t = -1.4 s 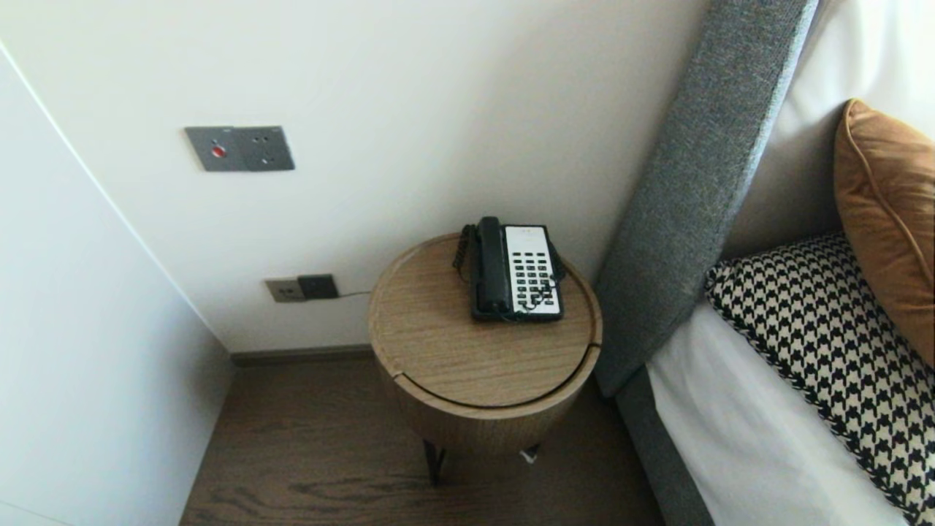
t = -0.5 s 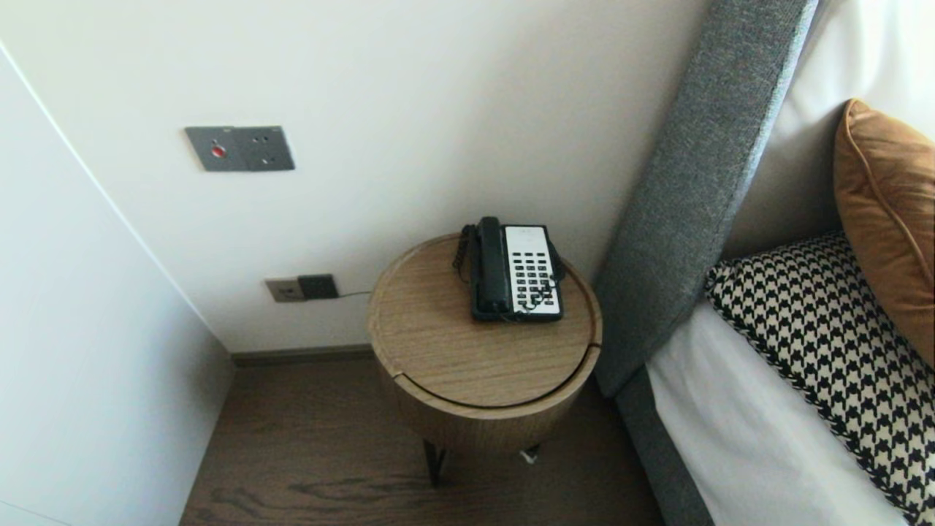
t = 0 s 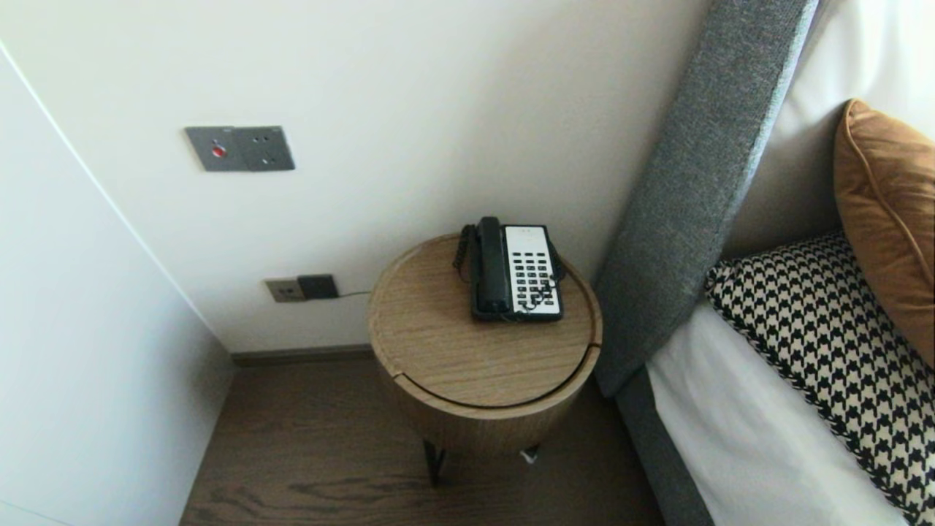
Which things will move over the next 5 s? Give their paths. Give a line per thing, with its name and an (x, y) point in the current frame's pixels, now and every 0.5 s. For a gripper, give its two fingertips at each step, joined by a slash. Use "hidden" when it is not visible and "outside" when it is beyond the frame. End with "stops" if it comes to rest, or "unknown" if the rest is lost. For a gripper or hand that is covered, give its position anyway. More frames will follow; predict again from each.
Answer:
robot's right gripper: outside outside outside outside outside outside (782, 310)/(784, 311) (627, 363)/(629, 363) (579, 373)/(581, 373) (566, 378)/(568, 378) (564, 384)/(566, 384)

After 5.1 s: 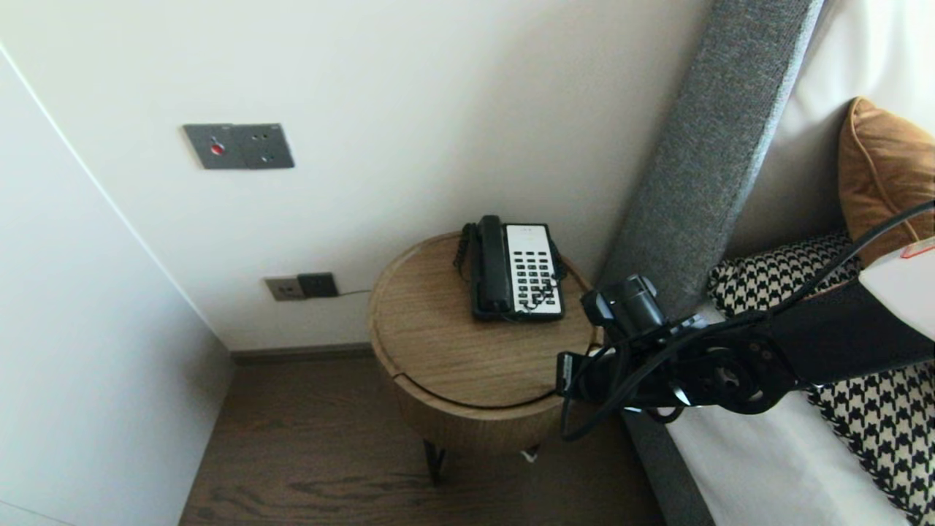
curved wooden drawer: (491, 383) (498, 405) (504, 427) (513, 455) (519, 474) stops
black remote control: hidden hidden (501, 431) (508, 456) (514, 478) stops
robot's right gripper: (563, 386)/(565, 386) (568, 398)/(570, 398) (584, 422)/(586, 423) (600, 469)/(602, 469) (626, 518)/(629, 518) (617, 489)/(619, 489) (576, 454)/(591, 442) (567, 501)/(593, 459) outside/(584, 457) (554, 501)/(557, 424) (557, 511)/(555, 431)

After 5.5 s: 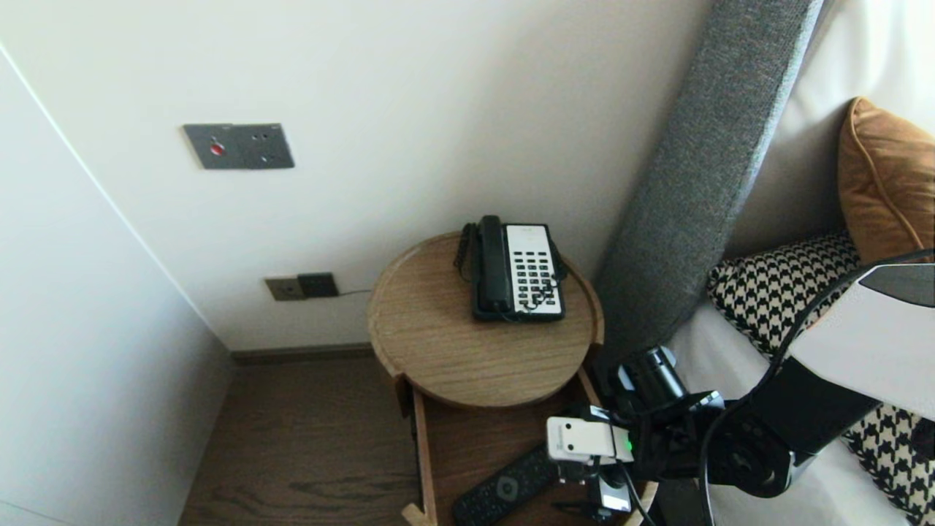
black remote control: (516, 481) (516, 481) (516, 481) (516, 481) (516, 481) (517, 482) (515, 483) (512, 476) (509, 453) stops
robot's right gripper: (560, 509)/(552, 427) (556, 524)/(547, 441) (544, 525)/(537, 445) (539, 517)/(533, 441) (540, 517)/(535, 442) (540, 515)/(535, 445) (539, 488)/(538, 468) (538, 472)/(537, 461) (535, 446)/(535, 442) (544, 446)/(544, 443) (546, 447)/(547, 441)

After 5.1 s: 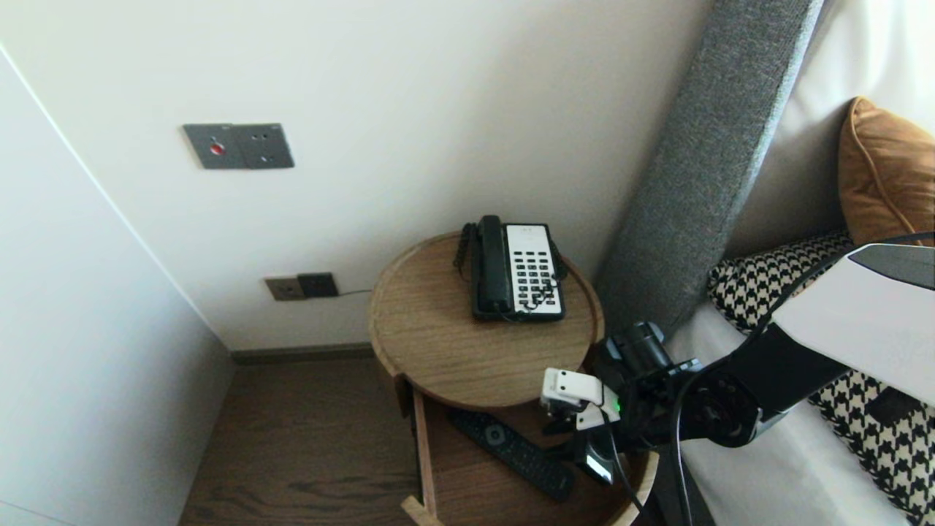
black remote control: (510, 450) (510, 450) (510, 450) (510, 450) (510, 450) (510, 449) (512, 449) (517, 447) (520, 455) (518, 479) (507, 472)
robot's right gripper: (545, 456)/(547, 436) (526, 482)/(539, 433) (504, 475)/(532, 420) (502, 481)/(532, 424) (499, 482)/(529, 425) (502, 481)/(529, 431) (510, 469)/(524, 443) (514, 463)/(528, 436) (524, 480)/(538, 450) (527, 510)/(537, 475) (514, 498)/(520, 460)

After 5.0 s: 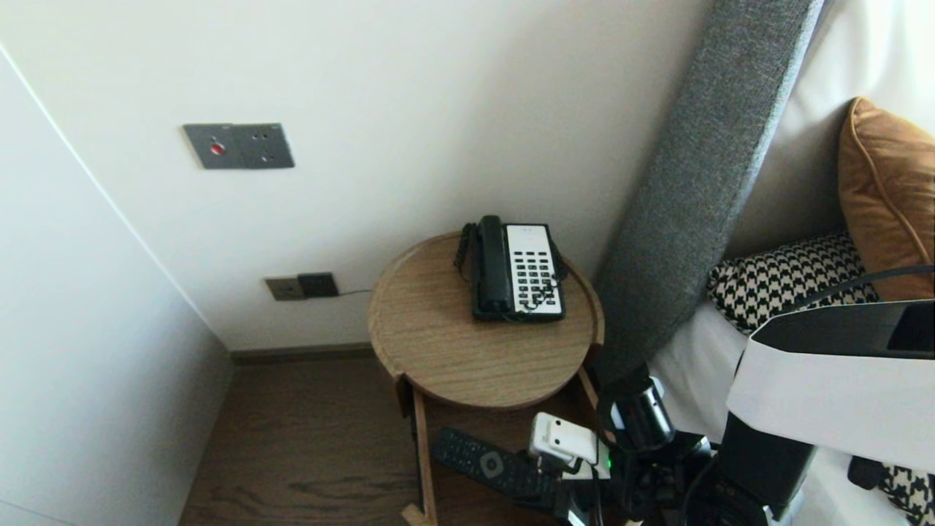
black remote control: (507, 472) (510, 468) (516, 447) (508, 395) (498, 346) (495, 345) (492, 344) (489, 345) (489, 352) stops
robot's right gripper: (514, 498)/(520, 460) (518, 495)/(523, 456) (521, 474)/(528, 436) (510, 419)/(520, 385) (494, 359)/(506, 329) (490, 352)/(500, 323) (492, 356)/(500, 328) (490, 359)/(498, 331) (490, 367)/(497, 340) (489, 372)/(498, 341) (487, 374)/(501, 325)

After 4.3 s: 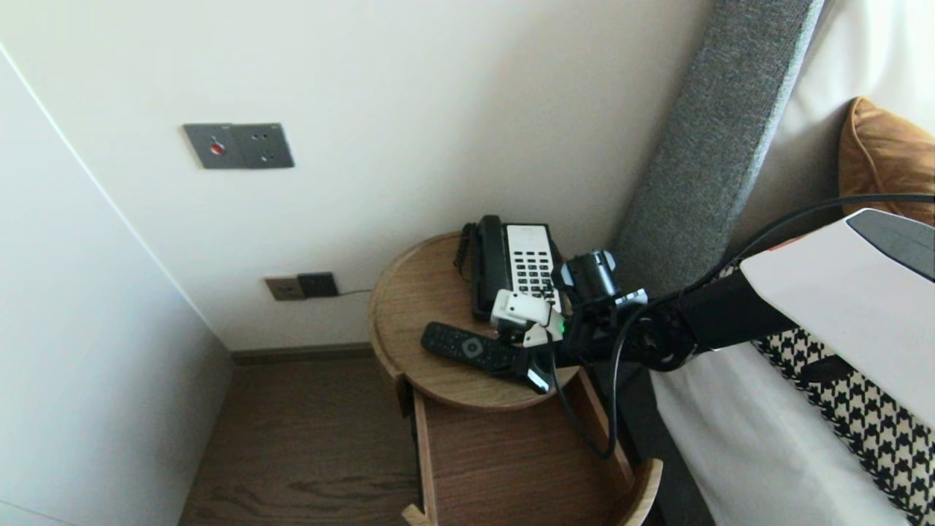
curved wooden drawer: (520, 478) (520, 478) (520, 478) (520, 478) (520, 478) (520, 478) (520, 478) (520, 478) (520, 477) (516, 462) (506, 432)
robot's right gripper: (490, 370)/(498, 342) (488, 378)/(500, 333) (496, 368)/(514, 316) (574, 398)/(574, 396) (668, 438)/(670, 437) outside outside outside (663, 518)/(664, 516) (643, 478)/(644, 477) (621, 437)/(622, 436)

